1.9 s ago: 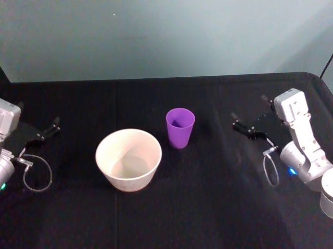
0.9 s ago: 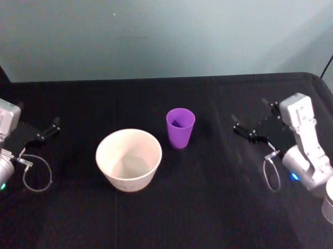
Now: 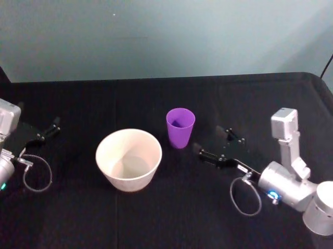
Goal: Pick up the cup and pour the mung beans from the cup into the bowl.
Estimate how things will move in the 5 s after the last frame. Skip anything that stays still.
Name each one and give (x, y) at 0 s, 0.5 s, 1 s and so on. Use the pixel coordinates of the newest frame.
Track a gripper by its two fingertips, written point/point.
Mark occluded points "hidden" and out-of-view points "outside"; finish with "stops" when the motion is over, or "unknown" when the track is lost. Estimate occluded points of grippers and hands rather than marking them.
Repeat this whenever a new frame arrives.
purple plastic cup: (180, 128) (180, 128) (180, 127) (179, 127) (179, 127) (178, 127) (183, 114) (191, 94) (197, 76) stops
robot's right gripper: (195, 149)/(217, 132) (178, 142)/(199, 124) (168, 139)/(189, 121) (164, 133)/(186, 116) (164, 133)/(186, 116) (166, 131)/(183, 118) (169, 128)/(185, 116) (179, 95)/(197, 84) (184, 77)/(203, 65) stops

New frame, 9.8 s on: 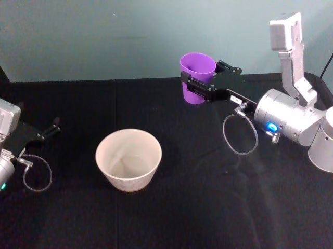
purple plastic cup: (197, 78) (197, 78) (197, 78) (197, 78) (197, 78) (197, 78) (197, 78) (195, 77) (181, 88) (169, 100) (163, 109)
robot's right gripper: (184, 79)/(203, 66) (184, 79)/(203, 66) (184, 79)/(203, 66) (184, 79)/(203, 66) (184, 78)/(203, 66) (184, 79)/(203, 66) (184, 79)/(203, 66) (184, 79)/(203, 66) (169, 87)/(187, 72) (161, 119)/(175, 96) (156, 123)/(166, 98)

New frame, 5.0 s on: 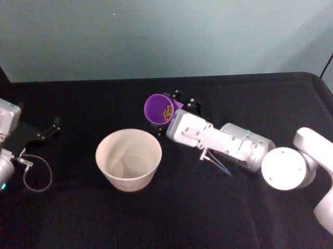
purple plastic cup: (163, 109) (155, 107) (156, 112) (156, 115) (155, 115) (154, 114) (153, 113) (152, 112) (163, 103) (182, 104) (187, 117)
green mung beans: (169, 113) (159, 112) (154, 119) (151, 125) (145, 136) (138, 150) (130, 165) stops
robot's right gripper: (156, 123)/(166, 98) (149, 120)/(152, 95) (150, 126)/(149, 104) (152, 128)/(148, 108) (152, 128)/(145, 110) (152, 126)/(144, 110) (150, 124)/(141, 111) (150, 123)/(139, 114) (157, 115)/(154, 97) (175, 110)/(191, 89) (177, 122)/(193, 108)

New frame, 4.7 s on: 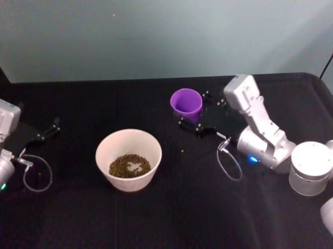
purple plastic cup: (187, 107) (187, 123) (184, 131) (184, 134) (184, 134) (184, 135) (187, 136) stops
robot's right gripper: (177, 116)/(194, 97) (176, 126)/(193, 113) (174, 134)/(189, 121) (173, 136)/(188, 124) (173, 136)/(188, 124) (171, 138)/(192, 122) (171, 138)/(192, 122) (174, 123)/(198, 106) (195, 101)/(223, 87) (224, 87)/(256, 79) (227, 87)/(259, 79)

